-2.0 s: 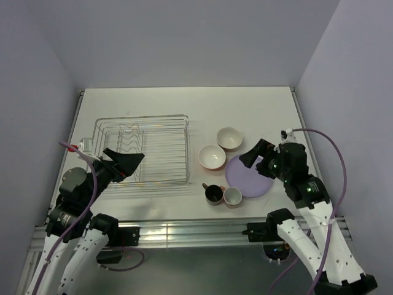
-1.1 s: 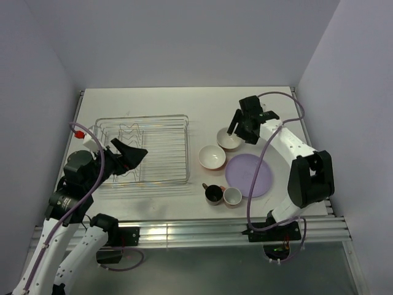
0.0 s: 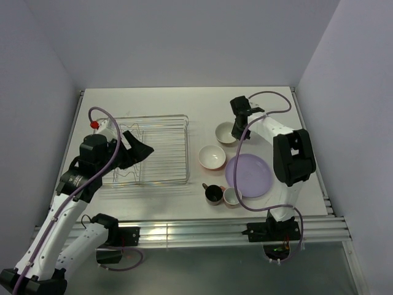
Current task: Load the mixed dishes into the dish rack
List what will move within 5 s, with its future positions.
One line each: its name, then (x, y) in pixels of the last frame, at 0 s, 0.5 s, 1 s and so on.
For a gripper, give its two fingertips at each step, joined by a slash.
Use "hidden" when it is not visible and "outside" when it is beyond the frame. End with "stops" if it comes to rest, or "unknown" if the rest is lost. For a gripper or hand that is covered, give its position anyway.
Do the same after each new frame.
beige floral bowl: (227, 133) (223, 132) (209, 134) (193, 153) (188, 155) (187, 156) (193, 161) (197, 164) (196, 164) stops
robot's left gripper: (138, 155)/(152, 149) (152, 156)/(166, 151) (165, 154)/(180, 150) (171, 151)/(184, 148) (174, 151)/(181, 149) (170, 154)/(186, 152) (175, 158)/(187, 162) (185, 165)/(192, 169) (188, 167)/(192, 169) (189, 166)/(194, 167) (188, 164)/(193, 165)
robot's right gripper: (239, 139)/(240, 139) (236, 135)/(237, 135) (224, 133)/(226, 133) (209, 147)/(210, 147) (203, 149)/(204, 149) (201, 150)/(202, 149) (208, 153)/(210, 153) (204, 160)/(206, 160) (204, 159)/(205, 158) stops

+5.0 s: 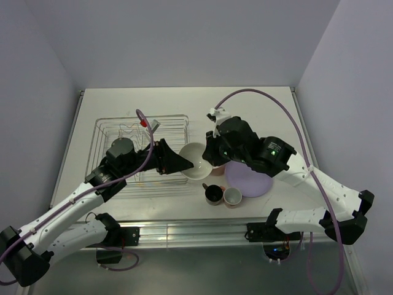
beige floral bowl: (195, 161) (195, 165) (192, 165) (180, 157) (162, 141) (157, 137) (156, 140) (155, 141) stops
robot's left gripper: (187, 164)/(193, 164) (186, 164)/(192, 164) (183, 165)/(190, 165) (169, 156)/(180, 154) (148, 141)/(164, 139) (143, 133)/(160, 133) (145, 135)/(159, 137) (145, 136)/(158, 139) (142, 137)/(154, 140) (142, 137)/(155, 141) (144, 138)/(161, 143)
robot's right gripper: (203, 156)/(205, 155) (195, 152)/(205, 149) (193, 153)/(211, 147) (205, 145)/(224, 140) (218, 142)/(237, 139) (219, 145)/(238, 142) (225, 147)/(244, 145) (229, 150)/(248, 148) stops

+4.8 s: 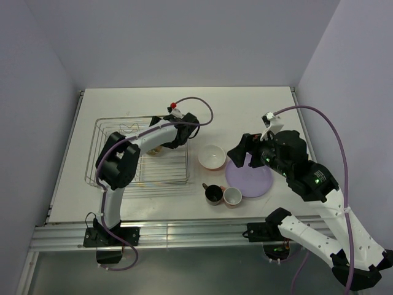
robot's left gripper: (143, 138)/(159, 143) (148, 139)/(166, 145) (153, 139)/(173, 145) (151, 138)/(170, 143) (142, 135)/(161, 140) (145, 134)/(165, 138) (146, 134)/(166, 137) (140, 138)/(159, 140) (140, 138)/(159, 140) (140, 135)/(159, 138) (152, 135)/(170, 140)
robot's right gripper: (228, 152)/(247, 149) (228, 151)/(247, 149) (226, 152)/(246, 150) (226, 152)/(245, 150) (226, 154)/(245, 152) (225, 155)/(244, 153) (224, 155)/(243, 152) (222, 154)/(241, 152) stops

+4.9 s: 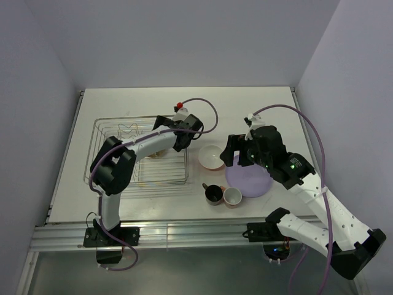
orange bowl with white interior: (212, 157) (212, 157) (212, 157) (210, 157) (207, 155) (207, 148) (207, 148) (205, 149) stops
robot's left gripper: (150, 135)/(168, 140) (153, 133)/(173, 137) (146, 133)/(169, 132) (143, 140)/(167, 138) (144, 145)/(168, 143) (166, 147)/(187, 147) (185, 145)/(202, 146) (188, 150)/(204, 151) (193, 152)/(206, 152) (193, 152)/(201, 151) (192, 151)/(200, 150)
robot's right gripper: (221, 156)/(239, 153) (221, 155)/(239, 154) (220, 161)/(231, 162) (217, 160)/(225, 160) (216, 157)/(216, 157) (222, 142)/(222, 142) (217, 148)/(218, 148) (213, 148)/(213, 148) (211, 148)/(212, 148) stops

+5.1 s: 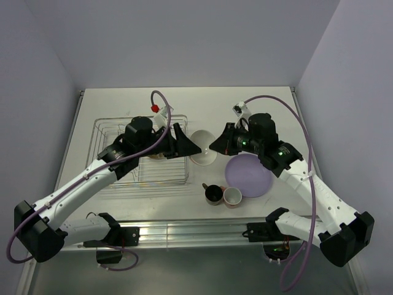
orange bowl with white interior: (203, 147) (182, 146) (168, 153) (162, 157) (178, 148) (194, 147) (192, 149) (190, 150) (188, 150) (193, 149) (196, 148)
robot's left gripper: (192, 151)/(200, 150) (175, 152)/(185, 150) (149, 152)/(150, 151) (146, 155)/(146, 155) (160, 149)/(160, 149) (179, 146)/(179, 146) (180, 145)/(180, 145) (165, 138)/(190, 140) (140, 133)/(164, 131) (167, 141)/(183, 142) (180, 150)/(191, 149)
robot's right gripper: (210, 146)/(211, 146) (209, 143)/(226, 144) (223, 143)/(242, 146) (225, 145)/(244, 147) (209, 153)/(227, 152) (196, 154)/(212, 153) (204, 149)/(205, 149) (197, 150)/(199, 150) (198, 152)/(199, 152) (198, 151)/(199, 151) (196, 149)/(197, 149)

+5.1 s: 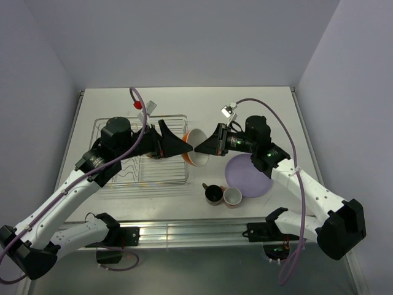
orange bowl with white interior: (195, 147) (194, 148) (193, 147) (191, 147) (184, 148) (172, 153) (155, 156) (143, 161) (149, 166) (153, 167) (155, 168)
robot's left gripper: (181, 149)/(191, 147) (184, 148)/(191, 146) (183, 147)/(190, 145) (181, 148)/(188, 145) (173, 149)/(182, 146) (162, 153)/(173, 149) (143, 154)/(158, 149) (137, 159)/(154, 156) (145, 165)/(162, 164) (148, 164)/(164, 165) (148, 167)/(167, 167)
robot's right gripper: (196, 149)/(196, 149) (195, 149)/(195, 149) (193, 149)/(193, 149) (189, 148)/(192, 149) (188, 146)/(192, 147) (187, 145)/(193, 147) (201, 142)/(211, 144) (210, 148)/(223, 148) (216, 155)/(230, 155) (220, 173)/(237, 173) (225, 181)/(244, 183)

